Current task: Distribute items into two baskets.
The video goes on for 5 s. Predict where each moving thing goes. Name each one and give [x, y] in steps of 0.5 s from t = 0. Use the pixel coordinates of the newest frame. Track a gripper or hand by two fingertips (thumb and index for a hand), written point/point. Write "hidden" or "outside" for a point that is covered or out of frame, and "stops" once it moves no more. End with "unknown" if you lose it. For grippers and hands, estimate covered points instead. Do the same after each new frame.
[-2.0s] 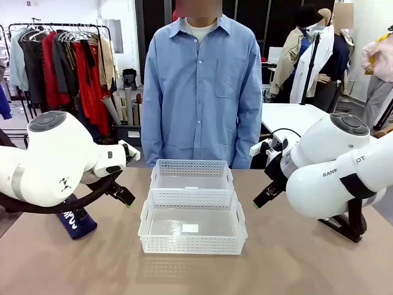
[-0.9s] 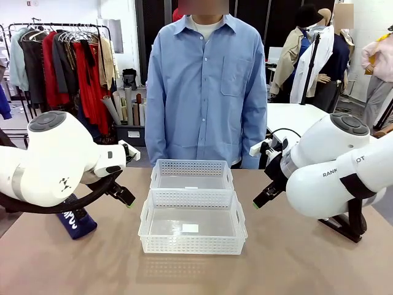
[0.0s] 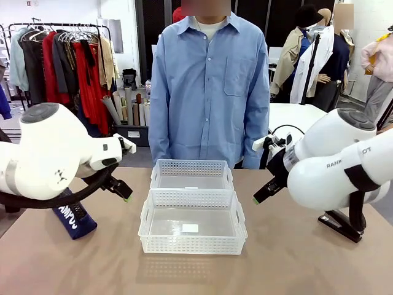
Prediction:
hand on the left: outside outside outside [176, 165]/[172, 170] [154, 134]/[145, 139] [120, 132]/[97, 138] [117, 150]/[85, 157] [120, 154]/[90, 163] [120, 152]/[89, 161] [123, 151]/[92, 160] [125, 152]/[94, 161]
robot's left gripper: [128, 200]/[107, 188] [98, 182]/[78, 173] [52, 160]/[35, 155] [42, 143]/[27, 141] [28, 145]/[16, 143] [21, 142]/[12, 139] [21, 142]/[12, 140] [22, 143]/[12, 140] [22, 143]/[12, 140] [40, 140]/[25, 142] [48, 146]/[24, 154]
robot's right gripper: [275, 190]/[255, 202] [292, 173]/[273, 182] [328, 151]/[312, 156] [352, 142]/[340, 144] [371, 140]/[362, 141] [377, 139]/[370, 139] stops

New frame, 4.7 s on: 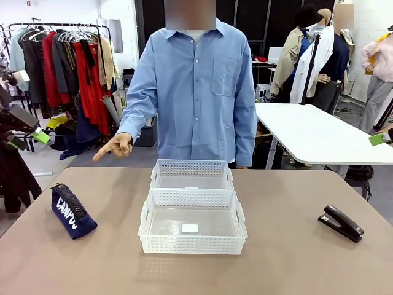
hand on the left: [124, 151]/[93, 160] [125, 152]/[95, 162] [126, 154]/[97, 163] [125, 154]/[96, 164] [124, 154]/[95, 165] [130, 153]/[105, 162] [158, 157]/[149, 162] outside outside outside outside
robot's left gripper: [45, 141]/[26, 145] [53, 149]/[25, 159] [64, 163]/[31, 174] [71, 171]/[40, 183] [76, 181]/[46, 192] [81, 191]/[52, 202] [84, 199]/[55, 211] [84, 201]/[57, 211] [79, 206]/[65, 211] [73, 208]/[71, 209] [73, 208]/[71, 209]

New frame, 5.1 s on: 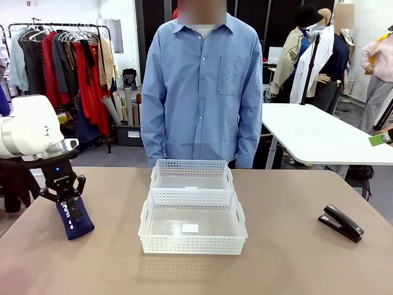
navy blue pencil case: [74, 213] [70, 188] [56, 168] [40, 150] [34, 144] [35, 144] [35, 144] [35, 144] [35, 144] [35, 144] [39, 143]
hand on the left: outside outside outside outside outside [181, 158]/[174, 162] [188, 143]/[184, 145] [200, 119]/[202, 119] [199, 133]/[188, 141] stops
robot's left gripper: [73, 208]/[71, 209] [74, 186]/[72, 187] [50, 164]/[48, 164] [35, 139]/[34, 139] [32, 142]/[31, 142] [32, 142]/[32, 141] [32, 142]/[32, 141] [32, 142]/[32, 141] [32, 142]/[32, 141] [32, 142]/[32, 141] [36, 142]/[35, 142]

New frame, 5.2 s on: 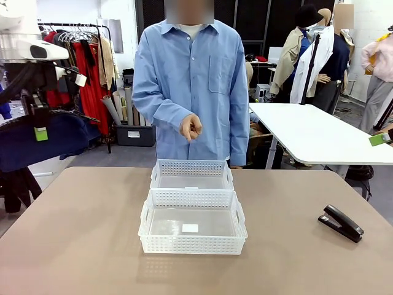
navy blue pencil case: [40, 142] [55, 141] [74, 138] [96, 142] [110, 145] [120, 147] [125, 147] [96, 144] [62, 149] [64, 152] [64, 152]
hand on the left: [200, 133]/[189, 141] [201, 132]/[191, 140] [203, 127]/[192, 135] [201, 129]/[190, 136] [200, 126]/[190, 133] [200, 123]/[190, 129] [204, 89]/[192, 74] [205, 70]/[191, 43] [203, 74]/[187, 49] [205, 77]/[190, 53] [206, 86]/[193, 64]
robot's left gripper: [41, 140]/[40, 140] [59, 142]/[59, 141] [78, 139]/[78, 138] [98, 142]/[98, 142] [113, 146]/[113, 146] [123, 148]/[123, 148] [130, 148]/[130, 148] [109, 142]/[109, 141] [65, 149]/[65, 148] [70, 153]/[70, 152] [69, 153]/[69, 152]

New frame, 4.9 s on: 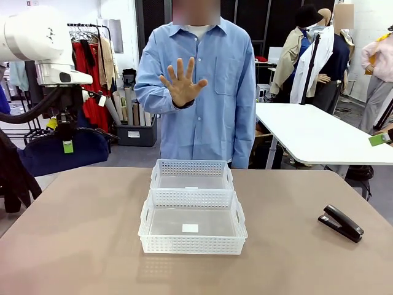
navy blue pencil case: [64, 152] [64, 152] [64, 152] [64, 152] [64, 152] [68, 167] [75, 187] [91, 190] [113, 188] [138, 188] [161, 192]
hand on the left: [206, 81]/[192, 58] [206, 106]/[195, 89] [209, 153]/[195, 168] [211, 157]/[195, 175] [208, 154]/[193, 173] [205, 153]/[192, 172] [203, 152]/[190, 171] [203, 153]/[190, 171] [208, 153]/[194, 172] stops
robot's left gripper: [69, 153]/[69, 152] [69, 153]/[69, 152] [69, 153]/[69, 152] [69, 153]/[69, 152] [70, 153]/[70, 152] [72, 168]/[73, 167] [78, 190]/[79, 189] [93, 190]/[93, 189] [114, 190]/[114, 189] [140, 189]/[140, 188] [163, 194]/[163, 194]

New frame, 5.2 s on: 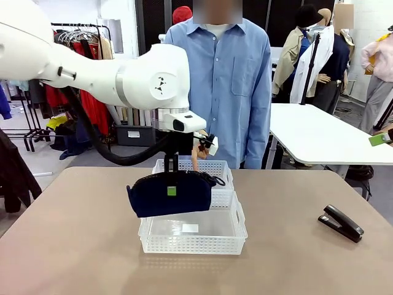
navy blue pencil case: [171, 194] [184, 197] [189, 205] [191, 217] [191, 223] stops
hand on the left: [209, 154]/[196, 173] [209, 153]/[196, 172] [198, 147]/[189, 162] [180, 160]/[174, 165] outside outside outside outside outside outside outside
robot's left gripper: [171, 195]/[171, 194] [185, 197]/[185, 196] [190, 206]/[190, 205] [192, 218]/[192, 217] [192, 224]/[192, 222] [188, 221]/[191, 210] [176, 200]/[179, 185] [175, 200]/[178, 183] [176, 201]/[179, 185] [176, 201]/[179, 185] [174, 190]/[175, 175]

